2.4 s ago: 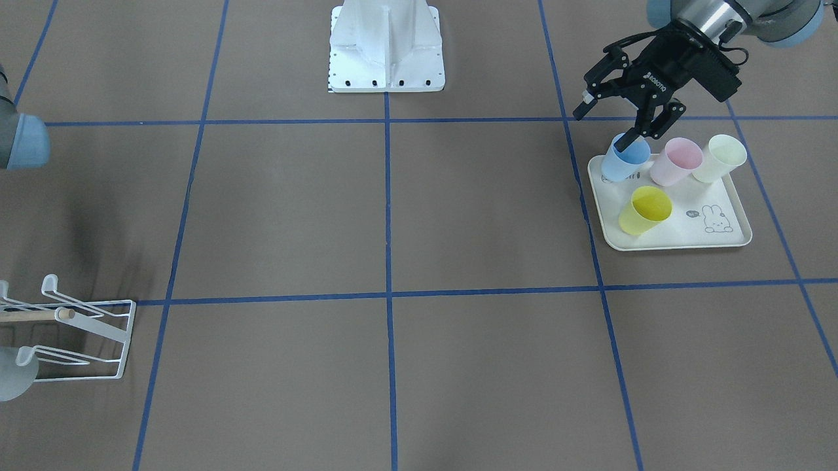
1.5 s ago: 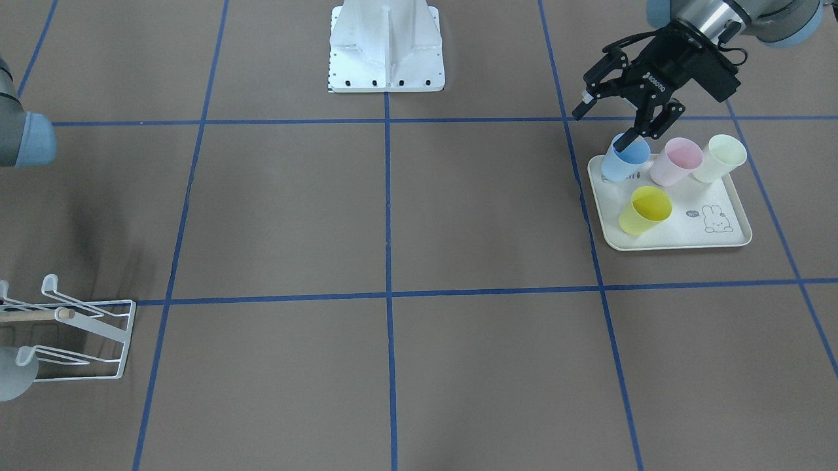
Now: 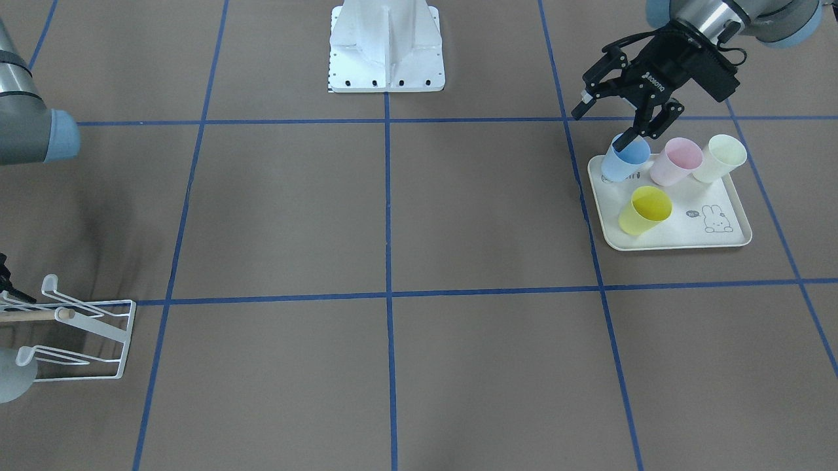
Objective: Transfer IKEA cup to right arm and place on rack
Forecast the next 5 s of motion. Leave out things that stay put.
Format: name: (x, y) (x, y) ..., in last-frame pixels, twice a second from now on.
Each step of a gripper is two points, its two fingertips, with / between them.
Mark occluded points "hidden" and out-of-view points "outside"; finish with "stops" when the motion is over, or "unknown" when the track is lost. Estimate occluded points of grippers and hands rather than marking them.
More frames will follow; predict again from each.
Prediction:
robot's left gripper: (615, 147)/(577, 118) (614, 148)/(575, 118) (613, 147)/(575, 117) (639, 156)/(597, 127) (682, 167)/(635, 144) (699, 183)/(651, 164) (705, 190)/(656, 173) (706, 193)/(657, 177) (710, 214)/(662, 202) (706, 219)/(659, 208) (686, 219)/(657, 213)
robot's right gripper: outside outside outside outside (42, 257)/outside (120, 221)/(54, 256) (162, 205)/(106, 242) (204, 189)/(159, 227) (226, 175)/(186, 214) (232, 172)/(193, 211) (233, 172)/(195, 211)

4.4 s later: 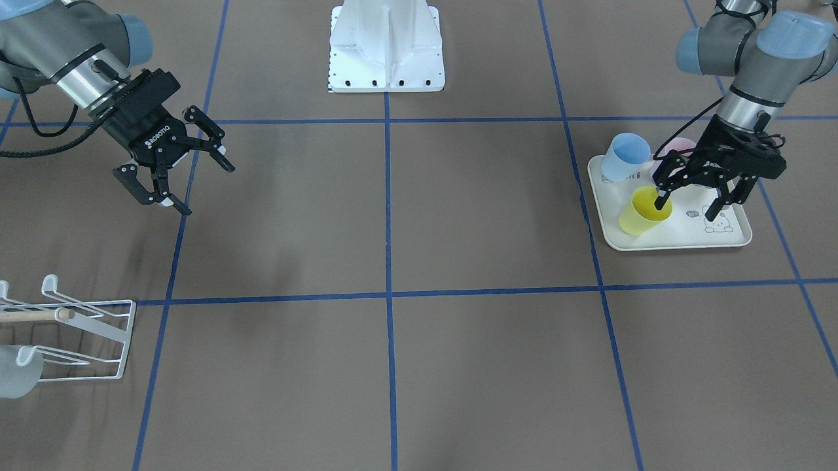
yellow cup: (646, 209) (644, 210) (643, 210) (642, 211) (605, 181) (566, 150) (516, 124) (466, 98) (415, 71) stops
robot's left gripper: (706, 219)/(659, 208) (690, 219)/(656, 212) (673, 218)/(661, 215) (667, 215)/(666, 215) (655, 195)/(654, 195) (595, 154)/(594, 154) (508, 115)/(508, 114) (454, 88)/(453, 87) (439, 86)/(438, 85) stops
robot's right gripper: (231, 172)/(192, 212) (233, 172)/(195, 211) (235, 172)/(197, 211) (236, 171)/(199, 210) (251, 165)/(217, 204) (299, 141)/(273, 181) (374, 116)/(353, 153) (399, 96)/(381, 133) (408, 85)/(391, 123) (411, 72)/(396, 111) (412, 68)/(398, 105)

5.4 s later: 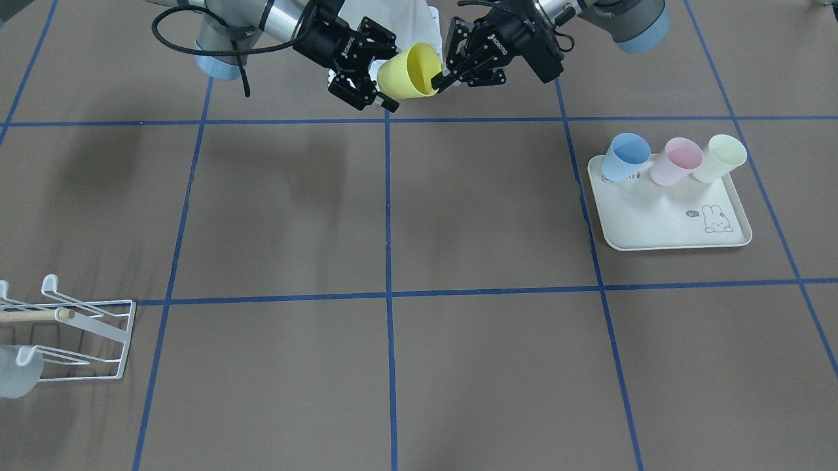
yellow cup: (410, 73) (408, 77) (405, 83) (386, 118) (310, 162) (207, 210) (103, 257) (50, 292) (24, 319) (3, 344) (5, 351)
robot's left gripper: (437, 87)/(436, 87) (437, 87)/(436, 86) (456, 99)/(430, 73) (518, 131)/(483, 104) (618, 166)/(575, 143) (666, 173)/(619, 151) stops
robot's right gripper: (411, 71)/(397, 106) (411, 77)/(399, 106) (405, 86)/(392, 113) (385, 123)/(367, 148) (328, 196)/(306, 215) (231, 239)/(210, 250) (89, 257)/(79, 273) (2, 289)/(0, 315) outside outside outside

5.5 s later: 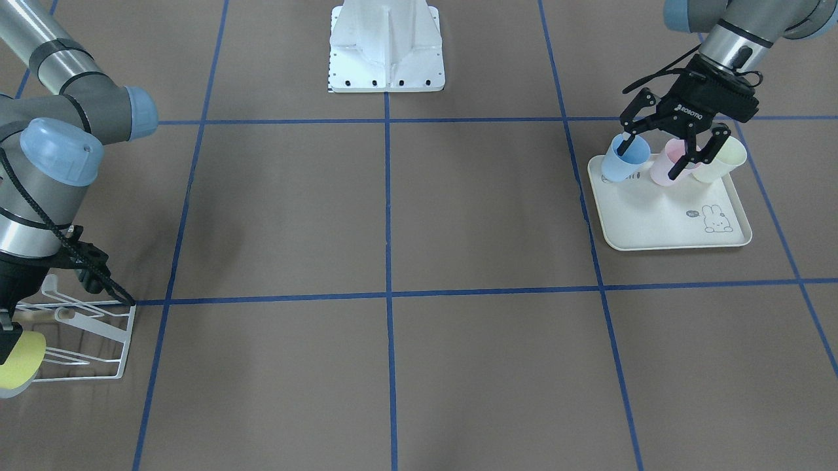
yellow cup: (7, 358) (17, 356) (27, 354) (46, 362) stops
robot's left gripper: (670, 176)/(622, 154) (669, 177)/(622, 155) (669, 177)/(622, 155) (668, 176)/(621, 155) (669, 176)/(621, 155) (670, 177)/(622, 155) (685, 184)/(636, 166) (730, 165)/(681, 148) (776, 163)/(728, 147) (784, 161)/(739, 146) (778, 169)/(736, 155)
robot's right gripper: outside outside outside/(2, 372) outside/(5, 373) (7, 325)/(15, 362) (85, 297)/(55, 328) (186, 246)/(132, 271) (270, 206)/(215, 230) (304, 186)/(256, 212) (308, 185)/(261, 210) (309, 184)/(263, 209)

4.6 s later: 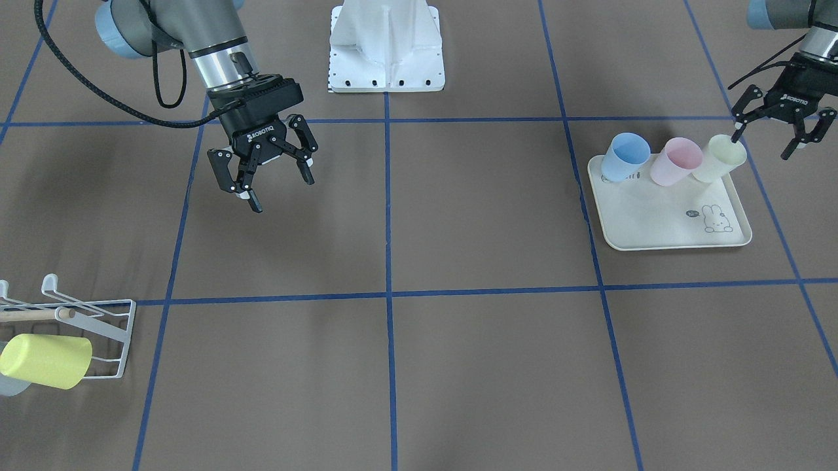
cream white cup: (719, 158) (719, 158) (716, 156) (712, 154) (716, 141) (723, 122) (711, 104) (615, 88) (530, 77) (481, 80) (432, 83)
robot's left gripper: (784, 162)/(739, 148) (777, 169)/(736, 155) (750, 166)/(739, 162) (737, 161)/(737, 161) (762, 157)/(761, 157) (793, 137)/(792, 137) (759, 106)/(758, 105) (669, 94)/(668, 94) (548, 89)/(547, 88) (473, 83)/(472, 82) (450, 99)/(450, 98)
robot's right gripper: (308, 185)/(261, 210) (310, 184)/(263, 209) (310, 184)/(264, 209) (310, 184)/(264, 209) (323, 179)/(279, 205) (334, 176)/(292, 203) (358, 162)/(322, 192) (382, 131)/(354, 165) (394, 110)/(370, 147) (399, 107)/(379, 144) (402, 100)/(382, 139)

